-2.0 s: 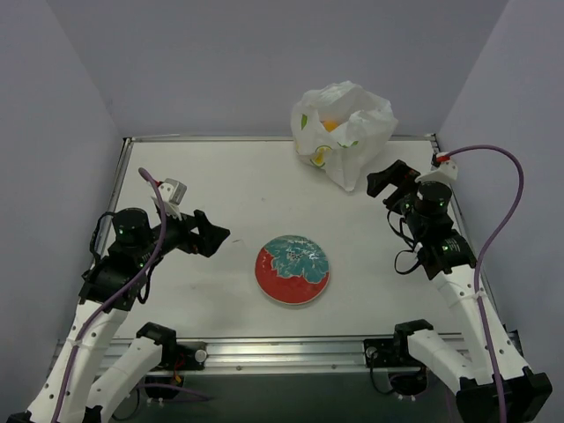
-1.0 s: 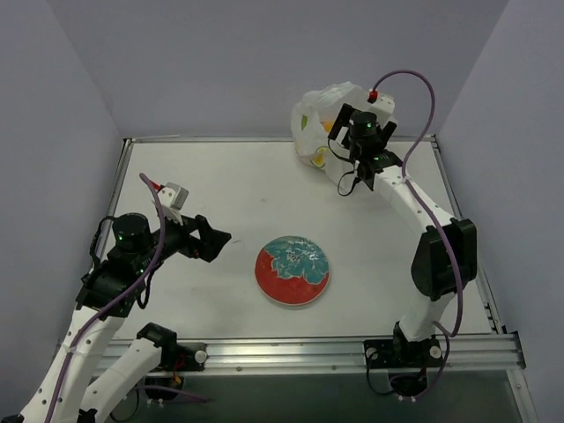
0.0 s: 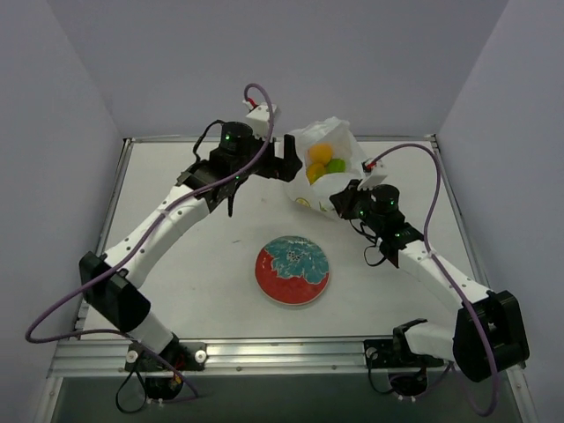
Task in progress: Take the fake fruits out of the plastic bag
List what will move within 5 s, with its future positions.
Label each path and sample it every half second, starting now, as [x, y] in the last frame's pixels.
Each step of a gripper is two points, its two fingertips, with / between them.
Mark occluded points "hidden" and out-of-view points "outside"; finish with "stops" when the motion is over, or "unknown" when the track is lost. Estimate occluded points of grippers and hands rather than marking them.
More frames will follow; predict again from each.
white plastic bag: [325, 167] [325, 170] [311, 186] [305, 198] [301, 196] [302, 195] [302, 194] [298, 193] [300, 194] stops
yellow-orange fake mango: [316, 174] [317, 176] [295, 191] [289, 199] [286, 198] [286, 198] [285, 199] [285, 194] [283, 185] [280, 200] [281, 258]
green fake starfruit: [335, 167] [333, 169] [297, 177] hidden [284, 185] [284, 185] hidden [280, 180] hidden [279, 179] [279, 179]
orange fake peach: [321, 153] [320, 156] [275, 192] [262, 183] [257, 179] [257, 179] [257, 179] stops
robot's left gripper: [276, 157]/[303, 165] [302, 141]/[321, 150] [260, 195]/[260, 195] [264, 223]/[264, 223] [264, 219]/[264, 219] [264, 219]/[264, 219] [262, 219]/[262, 219] [260, 216]/[260, 216] [261, 219]/[261, 219] [261, 215]/[261, 215] [258, 212]/[258, 212]
robot's right gripper: [330, 197]/[330, 197] [333, 207]/[333, 207] [351, 203]/[351, 203] [354, 212]/[358, 214] [352, 189]/[355, 190] [291, 206]/[292, 205] [280, 195]/[293, 183] [276, 206]/[290, 190] [279, 198]/[291, 187] [277, 213]/[291, 201] [278, 272]/[292, 261]

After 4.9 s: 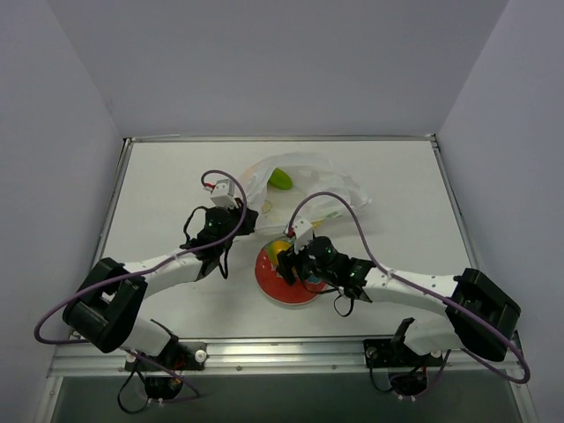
white plastic bag: [303, 193] [303, 193] [303, 193] [300, 193] [295, 191] [297, 192] [301, 194] [298, 191] [292, 187] [293, 189] [300, 198]
yellow-orange fake mango: [280, 255] [285, 271] stops
orange fake peach: [253, 177] [253, 177] [253, 177] [253, 177] [251, 177] [251, 175] [255, 175] [252, 175] [248, 175] [249, 174] [264, 185]
robot's right gripper: [278, 268]/[292, 256] [272, 274]/[294, 258] [275, 193]/[276, 193] [276, 180]/[287, 173] [265, 191]/[283, 178] [276, 189]/[277, 188] [270, 195]/[273, 193] [269, 189]/[288, 181] [265, 180]/[283, 172] [263, 176]/[271, 172] [273, 186]/[280, 184]

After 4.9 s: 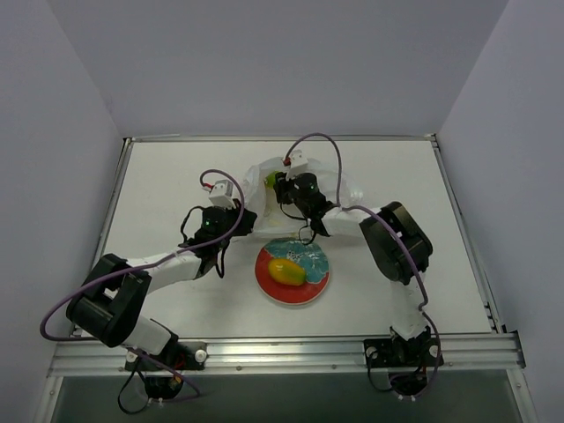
white plastic bag: [300, 197] [299, 211] [299, 214] [306, 218] [306, 219] [306, 218] [306, 212] [305, 198] [306, 186] [304, 196] [303, 198]
green fake starfruit: [274, 180] [282, 208] [297, 217] [298, 215] [299, 217] hidden [292, 186] [283, 179] [285, 222] [309, 245] [306, 253]
orange fake peach: [264, 182] [267, 201] [273, 205] [276, 205] [276, 205] [276, 205] [273, 202] hidden hidden [264, 185] [264, 185]
robot's left gripper: [257, 214]/[257, 214] [255, 215]/[255, 215] [257, 217]/[257, 217] [265, 222]/[265, 222] [262, 223]/[263, 223] [266, 229]/[266, 229] [265, 230]/[265, 230] [265, 208]/[265, 208] [263, 201]/[263, 201] [263, 212]/[263, 212] [264, 211]/[264, 211]
robot's right gripper: [274, 186]/[280, 184] [270, 205]/[276, 203] [289, 189]/[291, 189] [301, 212]/[307, 210] [290, 214]/[311, 208] [292, 217]/[306, 213] [288, 197]/[300, 192] [276, 190]/[287, 186] [281, 238]/[292, 231] [305, 258]/[318, 255] [301, 263]/[320, 259]

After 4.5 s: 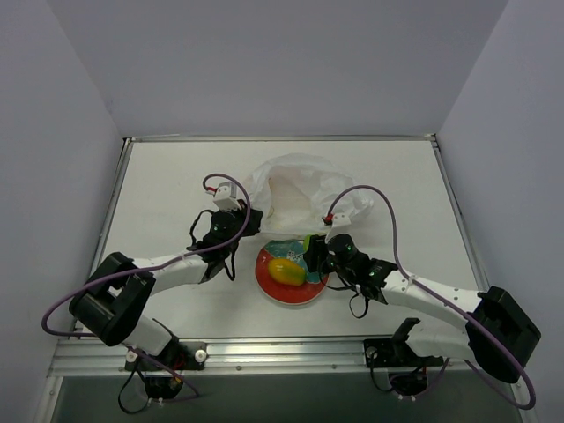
white plastic bag: [304, 197] [303, 198] [303, 199] [302, 199] [303, 198] [301, 200] [291, 196] [293, 196] [295, 194] [296, 190] [294, 188]
green fake starfruit: [311, 247] [305, 253] [299, 259] stops
orange fake peach: [264, 185] [264, 185] [265, 186] [265, 186] [264, 188] [260, 189] [256, 186] [269, 195] [279, 200] [274, 196] [275, 194]
robot's left gripper: [263, 212]/[263, 212] [264, 211]/[264, 211] [256, 219]/[256, 219] [247, 214]/[265, 212] [253, 201]/[275, 200] [248, 201]/[248, 201] [251, 194]/[251, 194] [262, 185]/[262, 185] [253, 201]/[253, 201] [257, 202]/[257, 202] [259, 202]/[259, 202]
robot's right gripper: [305, 258]/[318, 255] [300, 263]/[320, 259] [286, 213]/[286, 213] [268, 206]/[268, 206] [280, 220]/[280, 220] [308, 223]/[308, 223] [299, 216]/[301, 215] [287, 213]/[291, 213] [269, 201]/[290, 198] [261, 195]/[286, 192] [255, 191]/[278, 188]

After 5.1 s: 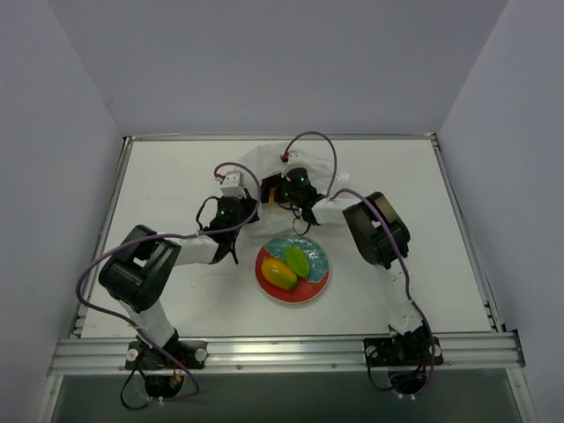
white plastic bag: [293, 187] [297, 183] [301, 180] [305, 179] [307, 180] [307, 180] [307, 180] [306, 180] [304, 181] [300, 183] [300, 183]
orange fake peach: [276, 193] [280, 196] [290, 207] [322, 248] [318, 268] [318, 276] [313, 275] stops
robot's left gripper: [259, 202]/[259, 202] [258, 202]/[258, 202] [262, 189]/[262, 189] [266, 188]/[266, 188] [267, 188]/[267, 188] [266, 190]/[266, 190] [266, 190]/[266, 190] [266, 190]/[266, 190] [255, 181]/[278, 177] [231, 167]/[256, 162] [183, 195]/[213, 198]
robot's right gripper: [257, 193]/[277, 189] [261, 188]/[278, 184] [276, 216]/[291, 210] [311, 257]/[328, 255] [303, 271]/[323, 268] [302, 268]/[328, 264] [311, 271]/[327, 269] [303, 268]/[322, 266] [310, 237]/[340, 235] [360, 224]/[390, 228] [393, 223]/[421, 234]

